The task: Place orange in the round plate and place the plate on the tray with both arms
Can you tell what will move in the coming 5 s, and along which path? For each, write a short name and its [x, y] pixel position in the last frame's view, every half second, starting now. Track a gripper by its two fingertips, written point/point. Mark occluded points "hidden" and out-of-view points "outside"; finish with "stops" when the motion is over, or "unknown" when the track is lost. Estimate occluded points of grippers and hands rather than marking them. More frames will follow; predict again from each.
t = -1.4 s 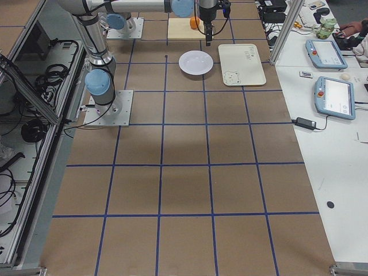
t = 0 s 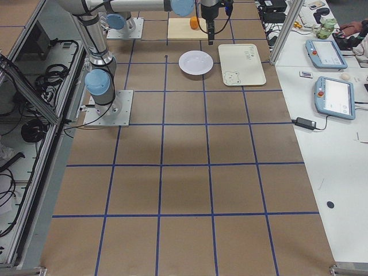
orange: [195, 23] [195, 23] [195, 23] [195, 23] [195, 23] [195, 27] [196, 35] [196, 44] [196, 51] [195, 57] [195, 63]
left gripper: outside outside outside outside outside [195, 28]/[195, 24] [197, 37]/[195, 32] [198, 46]/[195, 41] [200, 47]/[196, 42] [202, 45]/[198, 39] [204, 43]/[199, 36]

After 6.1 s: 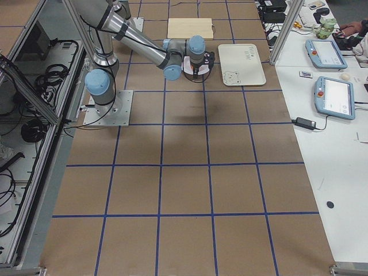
round white plate: [195, 63] [195, 63] [195, 63] [195, 63] [195, 63] [195, 63] [195, 63] [195, 63] [195, 63] [202, 60] [213, 55]
right gripper: [195, 79]/[195, 72] [193, 78]/[194, 71] [193, 79]/[194, 71] [193, 79]/[194, 71] [192, 80]/[194, 72] [191, 80]/[193, 72] [190, 81]/[193, 72] [190, 79]/[192, 73] [191, 77]/[192, 73] [197, 74]/[198, 70] [206, 69]/[207, 65]

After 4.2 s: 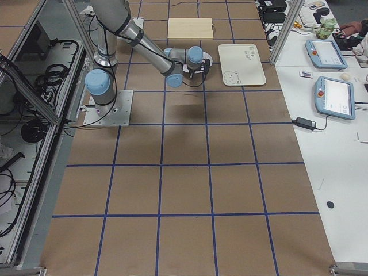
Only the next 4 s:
round white plate: [195, 63] [207, 58] [218, 53] [230, 54] [240, 58] stops
right gripper: [191, 76]/[192, 73] [200, 72]/[202, 68] [210, 67]/[211, 64] [222, 67]/[223, 64] [232, 70]/[234, 66] [230, 67]/[231, 62] [228, 65]/[229, 59] [221, 53]/[221, 48] [213, 43]/[213, 38]

